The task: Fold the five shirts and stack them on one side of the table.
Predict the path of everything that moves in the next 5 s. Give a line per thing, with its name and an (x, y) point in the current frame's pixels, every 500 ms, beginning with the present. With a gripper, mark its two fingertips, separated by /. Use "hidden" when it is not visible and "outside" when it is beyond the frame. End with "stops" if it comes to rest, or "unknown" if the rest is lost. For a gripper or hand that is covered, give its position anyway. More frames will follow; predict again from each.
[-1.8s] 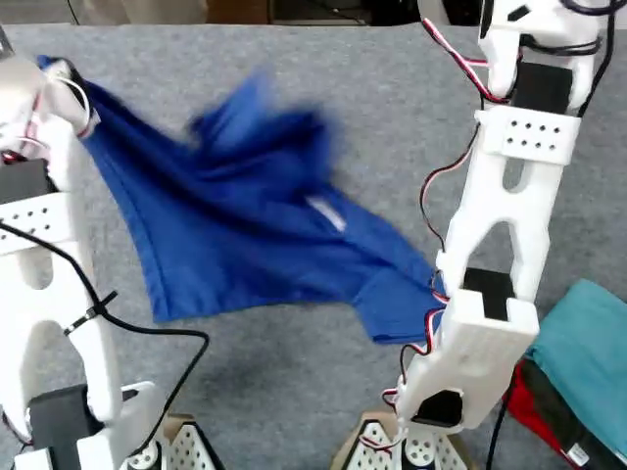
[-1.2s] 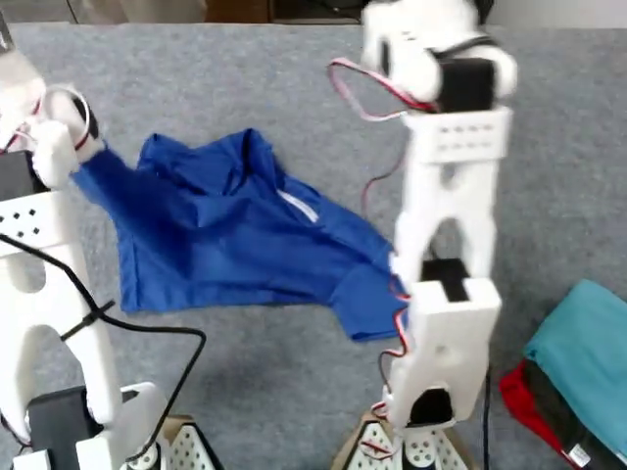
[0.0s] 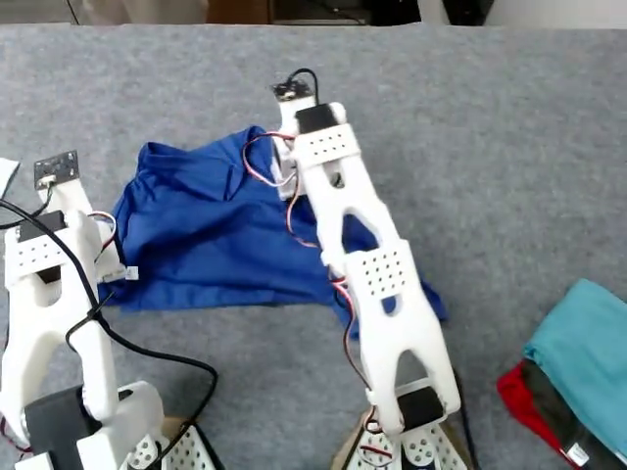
blue t-shirt: (259, 240) (286, 247) (286, 274) (285, 276) (284, 277) (284, 277) (284, 277) (284, 277) (284, 277) (288, 266) (293, 244)
left gripper: (101, 280)/(109, 277) (102, 305)/(110, 305) (104, 341)/(112, 343) (105, 345)/(113, 347) (106, 348)/(114, 350) (106, 348)/(114, 350) (106, 348)/(114, 350) (106, 348)/(114, 350) (106, 348)/(114, 350) (104, 335)/(111, 334) (86, 299)/(94, 296)
right gripper: (285, 201)/(299, 197) (359, 213)/(368, 212) (417, 276)/(427, 276) (372, 265)/(388, 261) (331, 256)/(353, 249) (315, 255)/(336, 248) (315, 255)/(328, 251) (316, 252)/(324, 250) (316, 252)/(324, 250) (322, 202)/(330, 200) (348, 133)/(357, 130)

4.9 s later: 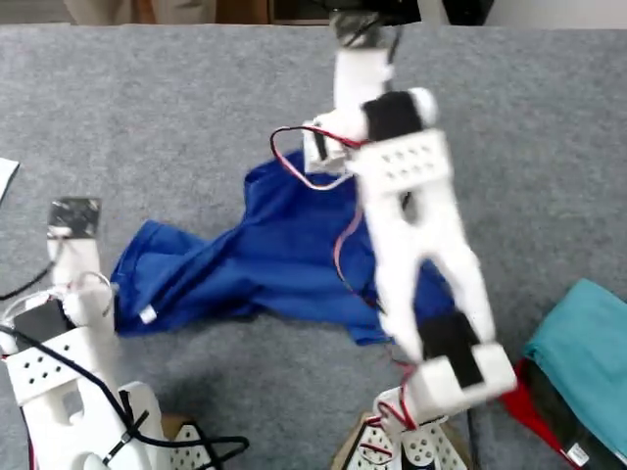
blue t-shirt: (292, 257) (300, 196) (358, 255) (315, 260) (284, 230) (256, 203) (249, 193) (254, 202) (264, 220) (271, 239) (271, 262)
left gripper: (102, 324)/(110, 322) (25, 200)/(32, 194) (0, 257)/(7, 251) (0, 245)/(8, 239) (31, 182)/(39, 177) (56, 122)/(65, 118) (58, 92)/(66, 89) (72, 126)/(81, 123) (89, 171)/(98, 167) (102, 217)/(111, 214) (89, 265)/(98, 261)
right gripper: (326, 163)/(335, 161) (433, 14)/(447, 10) outside (590, 14)/(607, 10) (467, 9)/(480, 7) (366, 5)/(376, 3) (361, 4)/(370, 2) (373, 14)/(383, 12) (395, 43)/(405, 41) (401, 77)/(410, 75) (412, 178)/(422, 176)

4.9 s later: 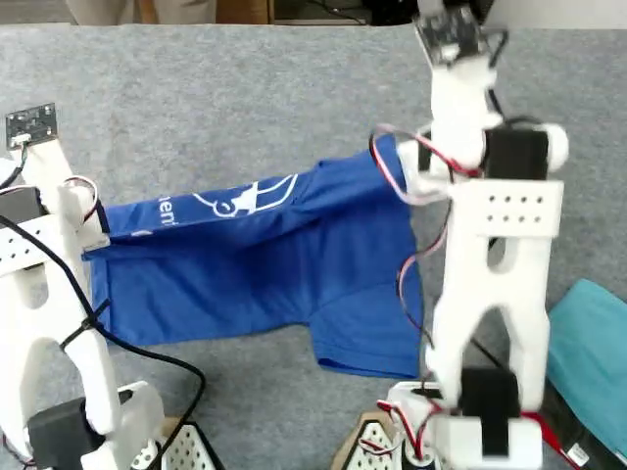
left gripper: (85, 257)/(94, 253) (105, 300)/(113, 297) (102, 313)/(110, 311) (105, 319)/(114, 318) (95, 313)/(118, 304) (106, 247)/(128, 235) (122, 264)/(142, 255) (130, 276)/(150, 269) stops
right gripper: (411, 151)/(421, 149) (415, 288)/(425, 286) (430, 327)/(439, 324) (434, 337)/(444, 333) (437, 331)/(459, 319) (372, 307)/(397, 292) (359, 291)/(383, 280) (353, 290)/(376, 281) (354, 318)/(375, 309) (345, 346)/(363, 336) (338, 345)/(353, 335)

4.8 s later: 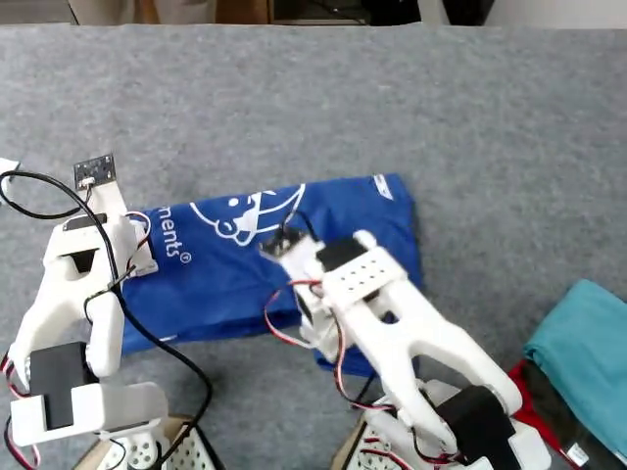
left gripper: (133, 279)/(153, 272) (133, 279)/(153, 272) (133, 279)/(153, 272) (130, 272)/(149, 265) (122, 254)/(139, 246) (116, 252)/(128, 245) (91, 241)/(104, 234) (93, 271)/(111, 260) (103, 299)/(121, 290) (104, 297)/(122, 288) (107, 302)/(125, 293)
right gripper: (331, 362)/(347, 351) (348, 319)/(363, 311) (346, 341)/(360, 335) (345, 306)/(358, 299) (353, 218)/(364, 213) (368, 203)/(379, 199) (372, 182)/(383, 176) (370, 242)/(382, 225) (365, 347)/(368, 323) (362, 366)/(364, 341) (359, 369)/(361, 346)

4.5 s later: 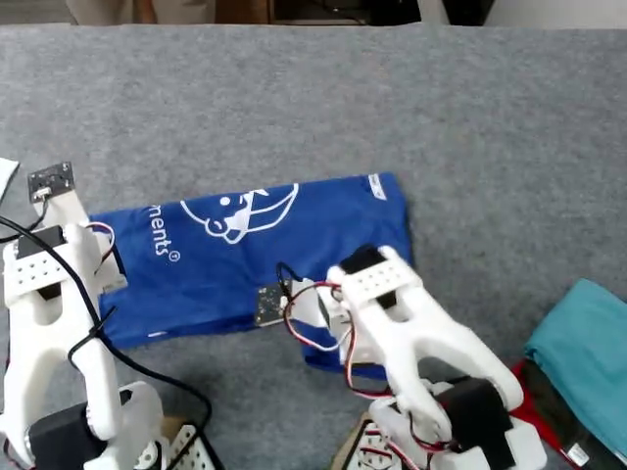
blue t-shirt: (261, 269) (261, 269) (261, 269) (261, 269) (261, 270) (260, 270) (253, 264) (247, 260) stops
left gripper: (104, 297)/(122, 288) (107, 302)/(125, 293) (110, 307)/(127, 298) (112, 310)/(129, 301) (113, 312)/(130, 302) (114, 314)/(131, 305) (114, 315)/(132, 305) (117, 318)/(134, 308) (117, 318)/(135, 308) (108, 306)/(126, 296) (88, 292)/(87, 269)
right gripper: (362, 366)/(364, 341) (359, 369)/(361, 346) (356, 371)/(357, 352) (353, 372)/(353, 358) (353, 366)/(353, 358) (356, 350)/(356, 342) (350, 299)/(350, 291) (338, 255)/(337, 245) (348, 255)/(346, 235) (368, 264)/(374, 243) (391, 274)/(405, 256)

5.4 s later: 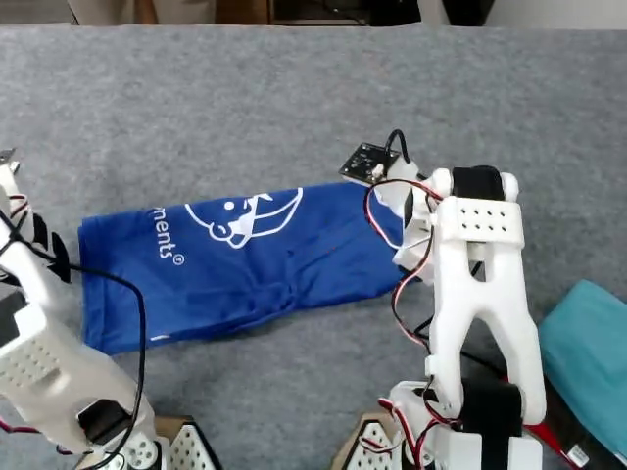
blue t-shirt: (247, 260) (247, 260) (247, 260) (248, 260) (249, 260) (199, 264) (202, 263) (221, 260) (240, 257) (246, 254) (250, 253)
left gripper: (69, 282)/(43, 245) (78, 286)/(59, 255) (106, 291)/(93, 262) (112, 290)/(105, 275) (111, 288)/(106, 279) (45, 293)/(42, 283) (83, 274)/(84, 267) (150, 248)/(155, 246) (218, 223)/(226, 224) (260, 224)/(269, 227) (286, 225)/(295, 228)
right gripper: (411, 282)/(428, 266) (411, 282)/(428, 266) (410, 286)/(427, 270) (410, 286)/(427, 270) (410, 286)/(427, 270) (418, 289)/(435, 275) (423, 294)/(440, 282) (426, 299)/(444, 289) (429, 304)/(449, 296) stops

